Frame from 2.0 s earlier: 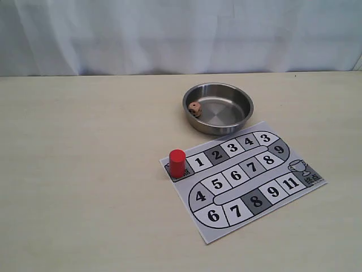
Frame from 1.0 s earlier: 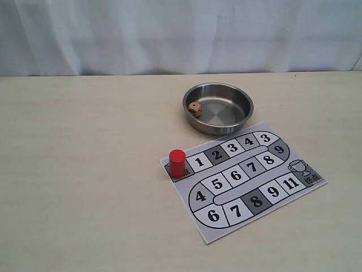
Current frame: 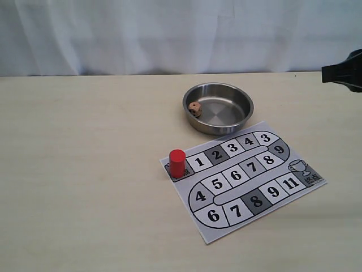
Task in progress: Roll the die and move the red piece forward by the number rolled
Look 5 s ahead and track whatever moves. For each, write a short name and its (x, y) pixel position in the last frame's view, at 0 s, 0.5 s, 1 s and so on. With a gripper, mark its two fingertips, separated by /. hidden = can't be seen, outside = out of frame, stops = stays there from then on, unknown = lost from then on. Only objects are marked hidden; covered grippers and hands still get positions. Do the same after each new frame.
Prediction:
robot's right gripper: (332, 73)/(349, 71) (295, 91)/(310, 90) (240, 80)/(248, 76) (220, 89)/(226, 85) (205, 102)/(216, 93) (199, 102)/(209, 92) (190, 107)/(202, 96) (193, 113)/(201, 105) (203, 104)/(212, 99) (228, 95)/(240, 92) (259, 118)/(274, 115)

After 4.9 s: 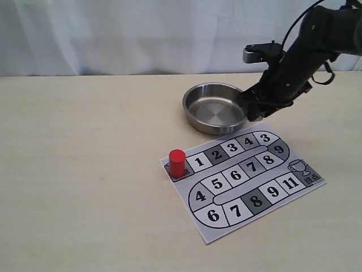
wooden die: hidden hidden hidden (267, 167) (217, 169) stops
robot's right gripper: (247, 117)/(260, 114) (308, 125)/(327, 120) (361, 148)/outside (278, 143)/(317, 145) (297, 153)/(333, 150) (294, 157)/(302, 155) (249, 170)/(252, 167) (235, 185)/(238, 183) (235, 189)/(238, 187) (235, 189)/(238, 187) (221, 158)/(234, 151)

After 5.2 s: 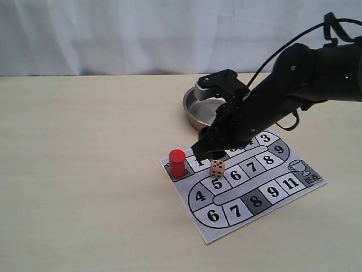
red cylindrical game piece: (177, 163) (177, 163) (177, 163) (177, 163) (177, 164) (177, 161) (177, 152) (191, 153) (202, 145) (215, 143) (220, 145)
robot's right gripper: (197, 155)/(217, 144) (169, 149)/(195, 134) (167, 155)/(194, 143) (156, 164)/(182, 148) (157, 163)/(182, 146) (164, 166)/(178, 155) (166, 152)/(180, 142) (184, 153)/(198, 145) (192, 140)/(206, 132) (205, 137)/(219, 130) (205, 146)/(219, 139)

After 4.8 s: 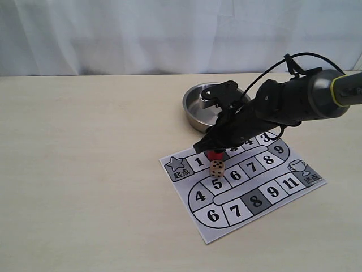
red cylindrical game piece: (215, 148) (226, 140) (236, 132) (247, 124) (252, 133) (259, 125) (268, 119) (266, 131) stops
robot's right gripper: (205, 146)/(219, 140) (213, 131)/(228, 125) (226, 139)/(241, 135) (237, 120)/(253, 115) (244, 133)/(259, 130) (244, 132)/(259, 129) (259, 113)/(275, 111) (256, 127)/(272, 125) (251, 122)/(279, 119) (265, 89)/(279, 88) (284, 99)/(286, 99)

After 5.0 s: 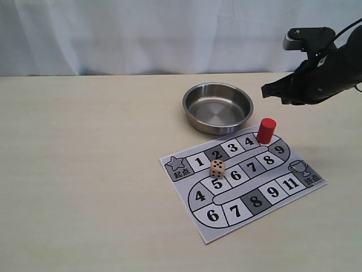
robot's right gripper: (284, 99)/(286, 99) (308, 104)/(311, 104) (327, 112)/(330, 112) (324, 112)/(326, 112) (328, 104)/(330, 104) outside outside stops

